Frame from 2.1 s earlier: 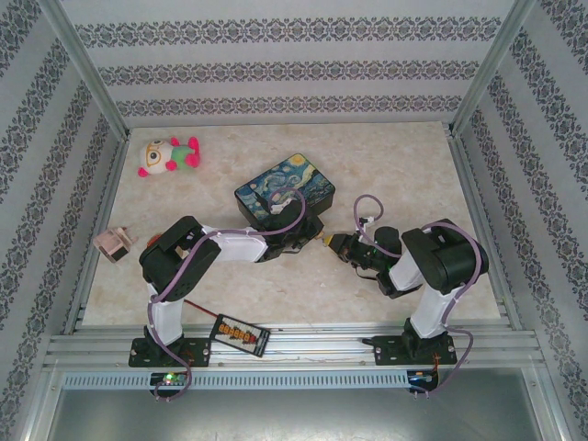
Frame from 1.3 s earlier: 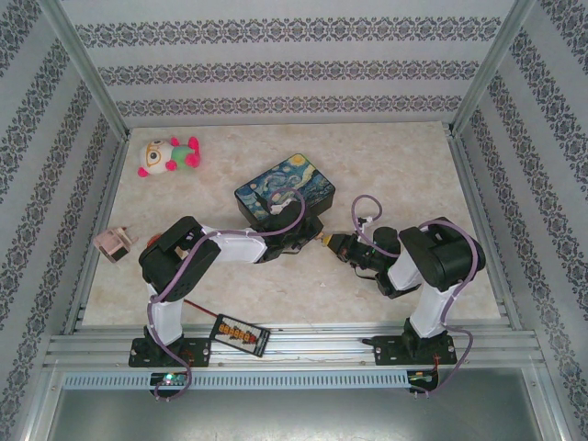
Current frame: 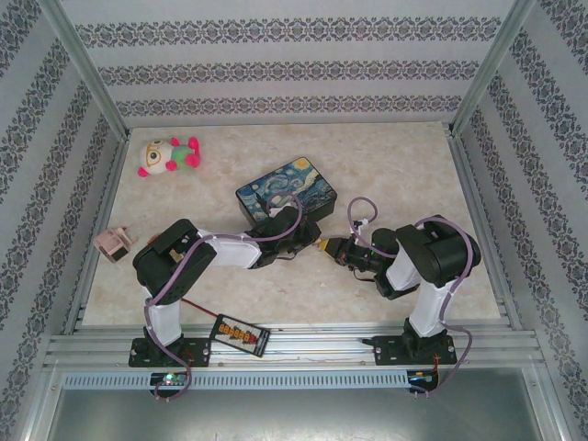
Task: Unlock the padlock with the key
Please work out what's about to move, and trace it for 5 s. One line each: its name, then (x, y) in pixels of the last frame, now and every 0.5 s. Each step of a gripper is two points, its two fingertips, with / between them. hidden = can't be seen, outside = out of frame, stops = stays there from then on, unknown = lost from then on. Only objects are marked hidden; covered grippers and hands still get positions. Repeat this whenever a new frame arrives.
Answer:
brass padlock: (314, 238) (312, 241) (312, 241) (312, 240) (312, 238) (309, 232) (307, 228) (306, 227) (302, 229) (295, 234) (291, 237)
small silver key: (319, 245) (317, 250) (317, 250) (317, 249) (317, 247) (315, 244) (313, 241) (313, 238) (308, 240) (299, 246) (294, 249)
robot's left gripper: (313, 234)/(318, 231) (311, 237)/(316, 234) (311, 237)/(316, 234) (311, 237)/(316, 234) (309, 238)/(317, 233) (298, 241)/(312, 232) (303, 234)/(312, 228) (306, 232)/(312, 228) (308, 229)/(310, 228) (292, 234)/(294, 232) (288, 238)/(290, 237)

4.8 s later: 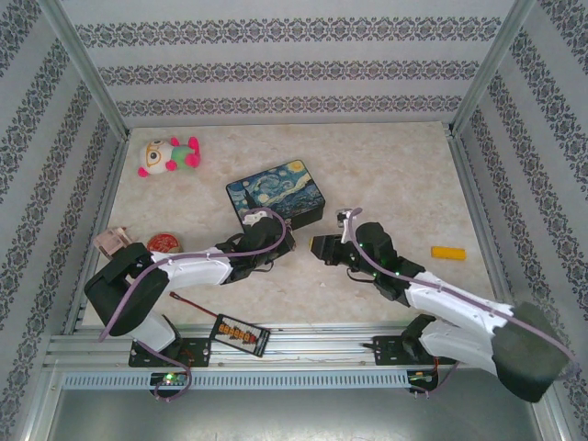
brass padlock: (291, 237) hidden hidden hidden hidden hidden (294, 227) stops
robot's left gripper: (288, 238)/(290, 237) (290, 239)/(292, 238) (296, 237)/(298, 235) (296, 236)/(298, 235) (295, 235)/(296, 234) (294, 234)/(296, 233) (296, 233)/(297, 231) (296, 233)/(298, 229) (289, 237)/(301, 224) (286, 231)/(302, 216) (281, 228)/(299, 210)
robot's right gripper: (310, 240)/(315, 240) (309, 258)/(315, 255) (301, 255)/(309, 251) (299, 253)/(305, 248) (299, 246)/(303, 244) (300, 245)/(300, 245) (301, 243)/(301, 243) (299, 241)/(300, 241) (300, 233)/(300, 233) (300, 232)/(300, 232) (300, 238)/(300, 238)

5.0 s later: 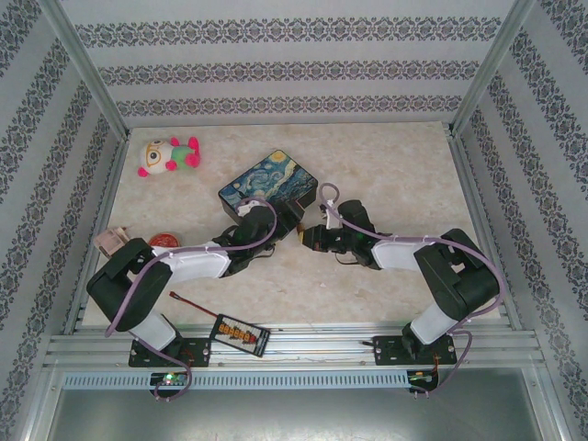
Starry Night tin box: (268, 192) (268, 192) (268, 193) (268, 194) (268, 195) (268, 195) (272, 197) (282, 204) (291, 211) stops
brass padlock: (299, 227) (298, 229) (299, 231) (297, 229) (296, 228) (295, 226) (298, 228) (305, 234) (312, 240) (316, 240) (321, 234)
small silver key: hidden hidden (302, 242) (301, 242) (300, 242) hidden hidden hidden (311, 263) (312, 260) (315, 255)
robot's left gripper: (281, 228)/(299, 210) (276, 228)/(294, 210) (261, 224)/(282, 207) (235, 213)/(263, 200) (224, 217)/(254, 204) (224, 221)/(253, 207) (223, 223)/(252, 209) (229, 218)/(260, 208) (236, 221)/(268, 214) (237, 228)/(263, 220) (241, 227)/(262, 219)
robot's right gripper: (300, 239)/(300, 239) (299, 245)/(300, 245) (304, 247)/(308, 247) (304, 233)/(315, 232) (301, 234)/(312, 233) (297, 233)/(309, 232) (298, 233)/(302, 233) (303, 238)/(305, 238) (311, 254)/(313, 254) (314, 252)/(316, 253) (318, 244)/(319, 245)

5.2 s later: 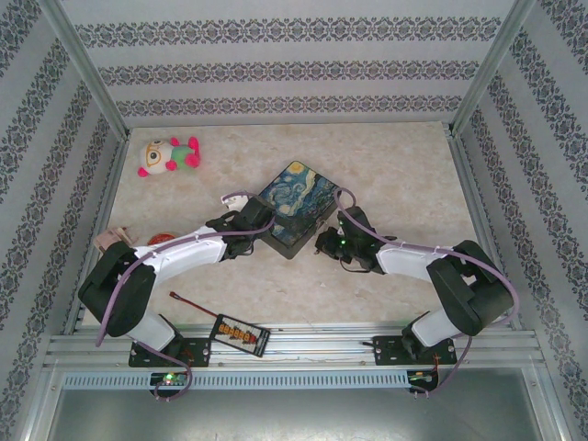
brass padlock: (322, 232) (325, 223) (327, 215) (331, 214) (345, 222) (359, 230) (369, 239) stops
small silver key: (316, 253) (318, 241) (320, 231) (324, 232) (339, 241) (353, 250) (364, 258) (366, 259) (369, 257) stops
robot's left gripper: (242, 227)/(262, 219) (243, 227)/(262, 220) (243, 227)/(260, 221) (245, 227)/(258, 221) (238, 225)/(251, 219) (238, 222)/(249, 217) (234, 220)/(255, 211) (229, 223)/(256, 209) (229, 227)/(256, 212) stops
robot's right gripper: (318, 243)/(320, 244) (318, 235)/(320, 236) (321, 220)/(323, 221) (325, 222)/(326, 223) (338, 227)/(340, 227) (354, 239)/(356, 240) (363, 250)/(364, 251) (363, 251)/(365, 251) (366, 253)/(368, 253) (369, 250)/(376, 249) (366, 242)/(375, 242)

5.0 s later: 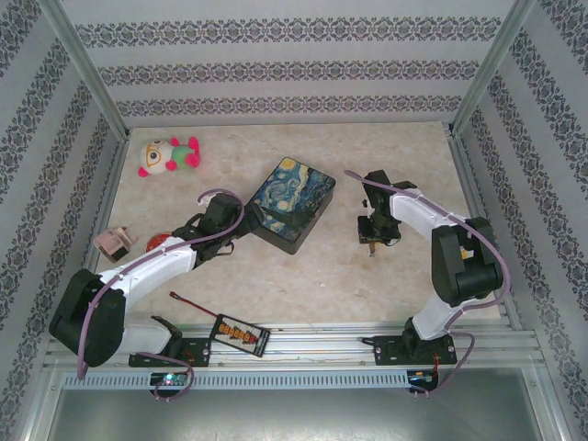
Starry Night tin box: (292, 205) (292, 205) (292, 205) (293, 205) (294, 205) (297, 207) (300, 209) stops
robot's left gripper: (229, 228)/(256, 213) (230, 228)/(256, 214) (236, 230)/(261, 215) (248, 237)/(274, 223) (258, 227)/(277, 218) (258, 219)/(270, 212) (258, 207)/(268, 202) (258, 208)/(272, 201) (226, 199)/(252, 185) (171, 218)/(202, 204) (141, 236)/(177, 223)
robot's right gripper: (366, 242)/(375, 242) (357, 247)/(364, 247) (346, 203)/(361, 203) (324, 173)/(340, 173) (322, 177)/(332, 177) (333, 192)/(342, 193) (336, 214)/(345, 216) (334, 220)/(347, 224) (356, 210)/(376, 216) (378, 215)/(410, 224) (397, 218)/(431, 228)

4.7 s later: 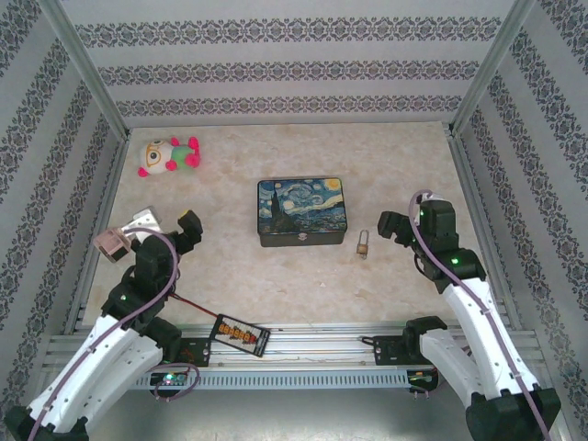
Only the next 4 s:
robot's left gripper: (155, 228)/(187, 213) (134, 236)/(171, 223) (132, 233)/(166, 220) (144, 225)/(177, 215) (161, 210)/(192, 206) (179, 208)/(209, 211) (184, 201)/(212, 205) stops
robot's right gripper: (387, 218)/(420, 227) (406, 217)/(441, 228) (423, 215)/(457, 230) (417, 211)/(451, 224) (414, 210)/(447, 221) (407, 205)/(439, 216) (398, 205)/(430, 212) (386, 205)/(417, 208) (381, 196)/(412, 197)

